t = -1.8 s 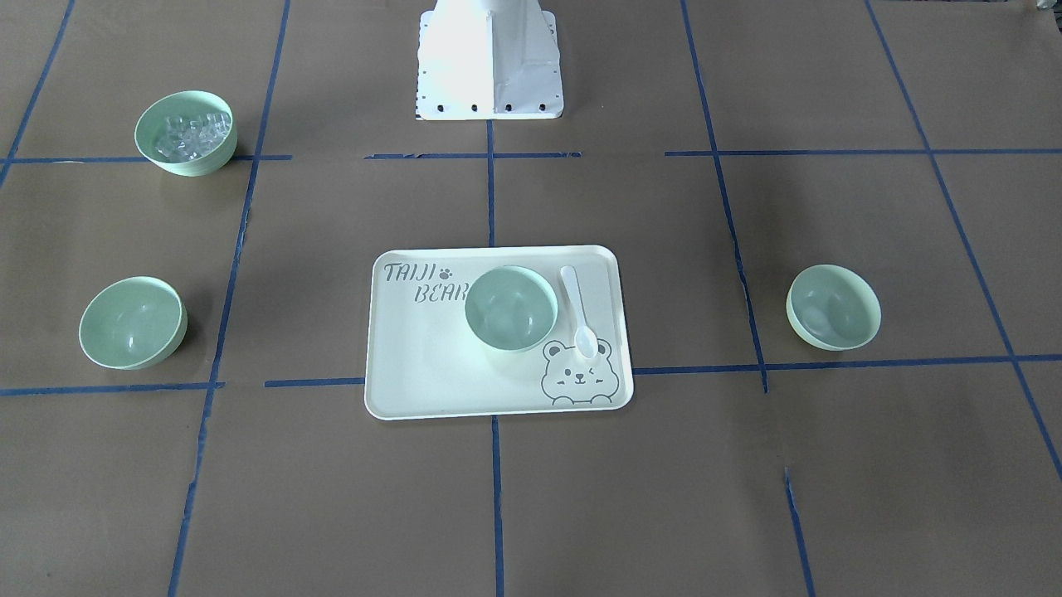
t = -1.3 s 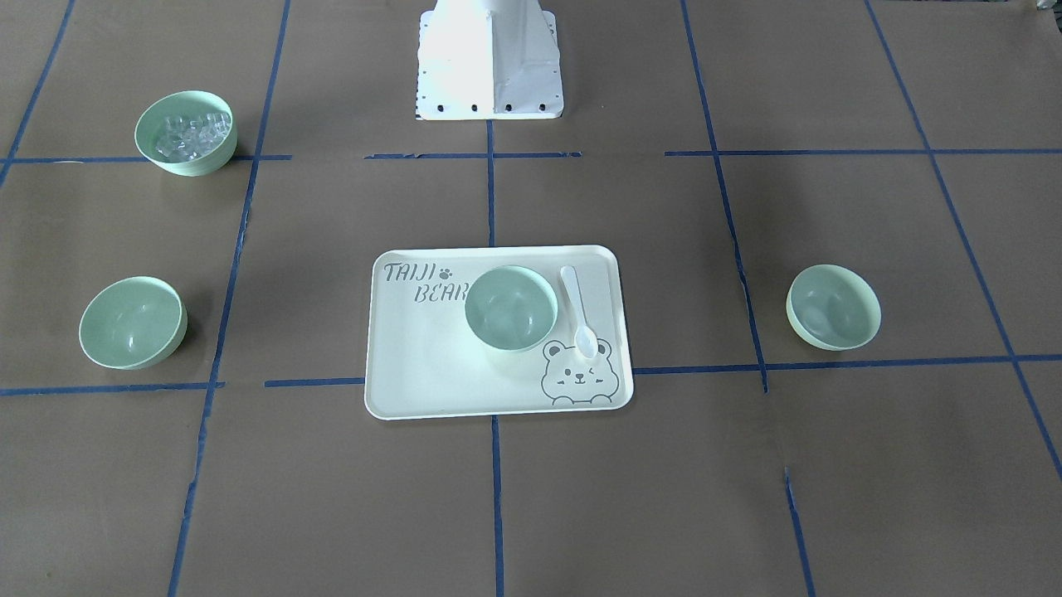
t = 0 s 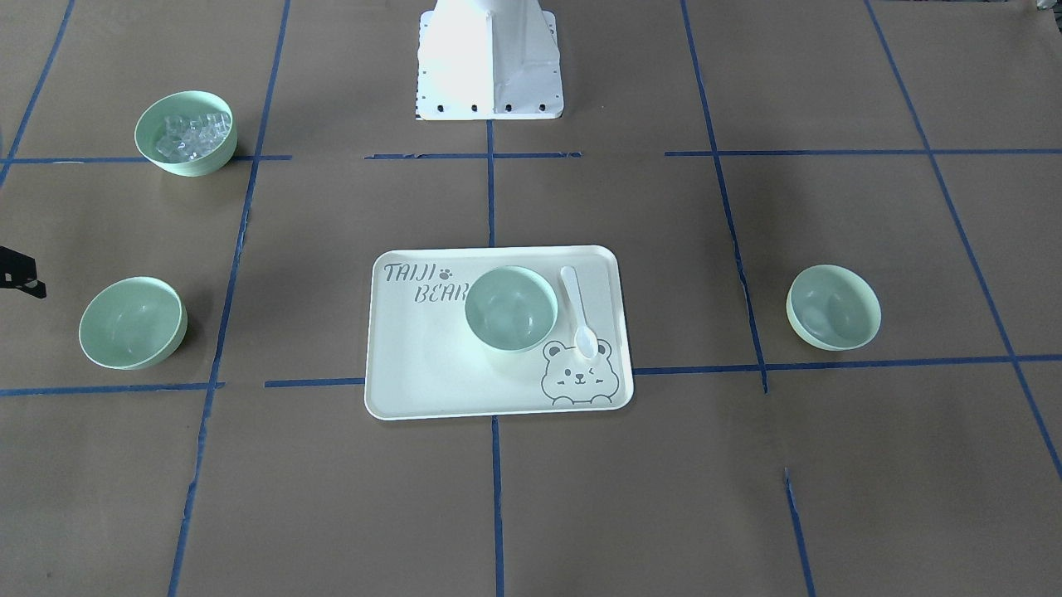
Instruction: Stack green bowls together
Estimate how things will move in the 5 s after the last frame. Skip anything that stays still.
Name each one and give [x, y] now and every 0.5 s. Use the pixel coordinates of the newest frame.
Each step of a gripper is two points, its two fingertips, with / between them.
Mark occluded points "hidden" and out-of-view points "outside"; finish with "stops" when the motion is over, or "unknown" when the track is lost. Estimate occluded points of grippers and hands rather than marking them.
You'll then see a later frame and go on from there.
empty green bowl: [133, 323] [133, 323] [133, 323] [160, 322] [233, 315] [363, 300] [466, 290] [509, 288] [511, 292] [519, 299] [518, 300]
robot's right gripper: [72, 303]/[5, 320] [113, 319]/[52, 325] [118, 321]/[64, 325] [106, 328]/[103, 328] [199, 320]/[196, 321] [389, 281]/[386, 281] [459, 275]/[456, 275] [472, 285]/[469, 285] [473, 289]/[470, 288] [483, 295]/[480, 295] [479, 297]/[476, 296]

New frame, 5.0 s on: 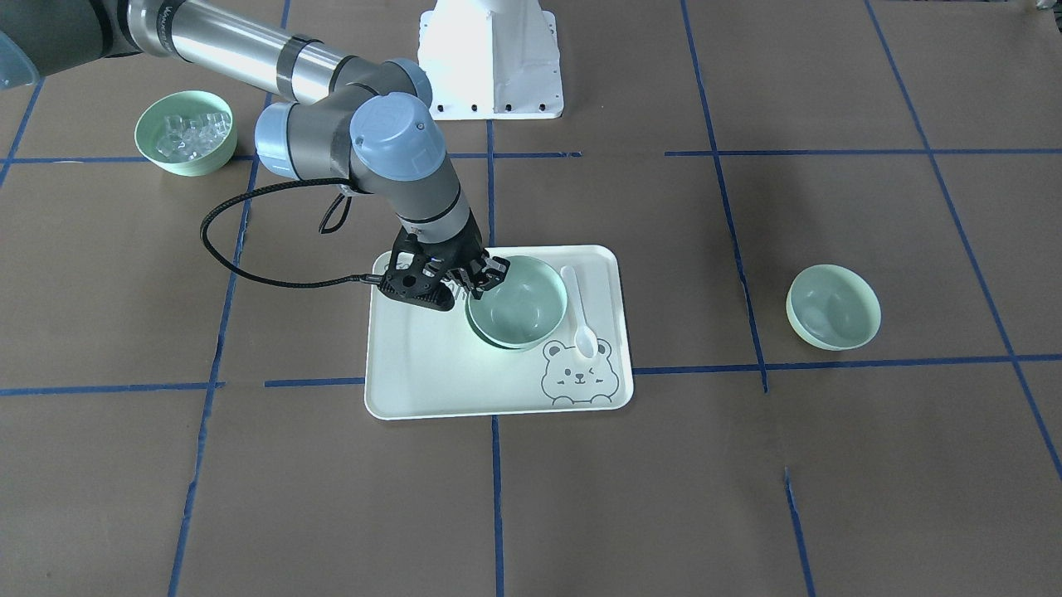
empty green bowl: [833, 307] [833, 307] [833, 307] [833, 307] [833, 307] [831, 306] [772, 302] [637, 293] [525, 287] [511, 287] [511, 289]
robot's left gripper: outside outside [994, 278]/[937, 263] [908, 305]/[858, 297] [883, 312]/[842, 306] [863, 315]/[858, 314] [840, 315]/[837, 314] [662, 301]/[660, 301] [564, 282]/[561, 282] [553, 282]/[550, 283] [552, 284]/[549, 284]
robot's right gripper: [479, 297]/[476, 296] [486, 300]/[460, 294] [466, 298]/[409, 285] [380, 292]/[323, 282] [370, 292]/[313, 282] [370, 292]/[313, 282] [364, 289]/[307, 279] [296, 287]/[238, 280] [275, 288]/[216, 282] stops

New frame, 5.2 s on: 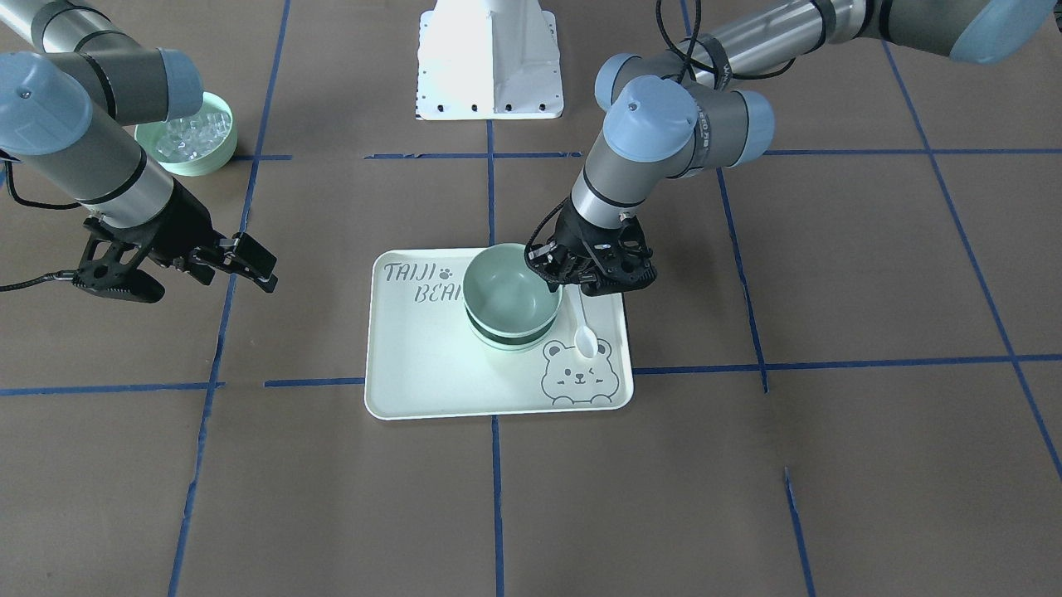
robot's left gripper: [553, 286]/[551, 287] [554, 290]/[551, 291] [577, 292]/[536, 297] [673, 285]/[613, 281] [900, 291]/[832, 274] outside/[1060, 258] outside outside outside outside outside
robot's right gripper: [272, 289]/[214, 282] [272, 289]/[214, 282] [273, 288]/[215, 282] [229, 295]/[169, 288] [55, 295]/outside outside outside outside outside outside outside

